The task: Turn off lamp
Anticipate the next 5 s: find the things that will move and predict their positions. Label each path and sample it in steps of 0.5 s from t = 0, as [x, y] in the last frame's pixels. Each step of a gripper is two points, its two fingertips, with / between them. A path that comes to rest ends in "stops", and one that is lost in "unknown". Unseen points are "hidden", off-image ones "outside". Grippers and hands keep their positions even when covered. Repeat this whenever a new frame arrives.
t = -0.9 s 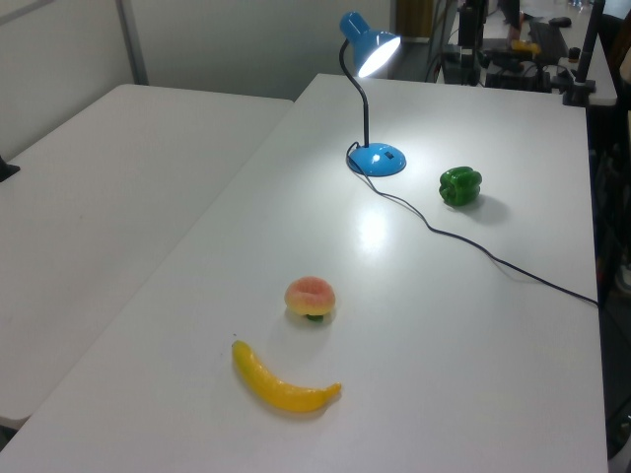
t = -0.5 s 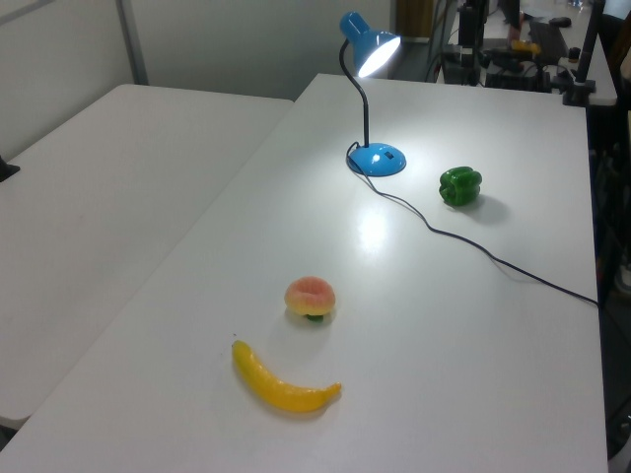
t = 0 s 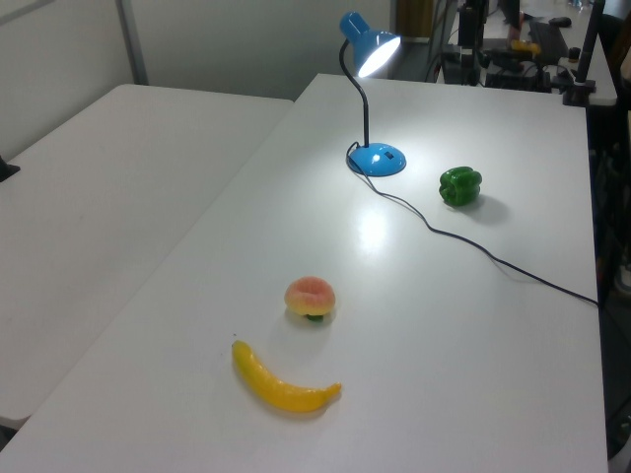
gripper: [476, 46]/[467, 66] [475, 49]/[466, 69] [471, 62]/[466, 74] [468, 72]/[468, 72] [463, 99]/[463, 99] [450, 132]/[450, 133] [433, 151]/[433, 152] [417, 156]/[417, 156] [402, 150]/[402, 150] [394, 146]/[394, 147] [391, 148]/[391, 148]

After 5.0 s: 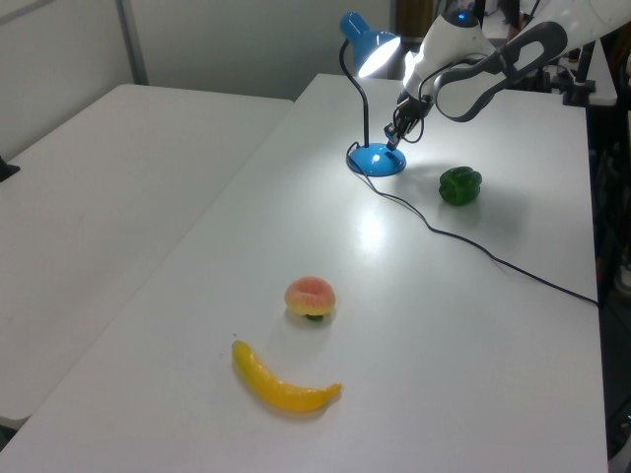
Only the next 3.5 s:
gripper: [391, 148]/[391, 148] [391, 152]/[391, 152] [391, 153]/[391, 153] [398, 159]/[398, 160] [411, 170]/[411, 170] [417, 154]/[417, 155] [427, 136]/[427, 137] [449, 108]/[449, 109]

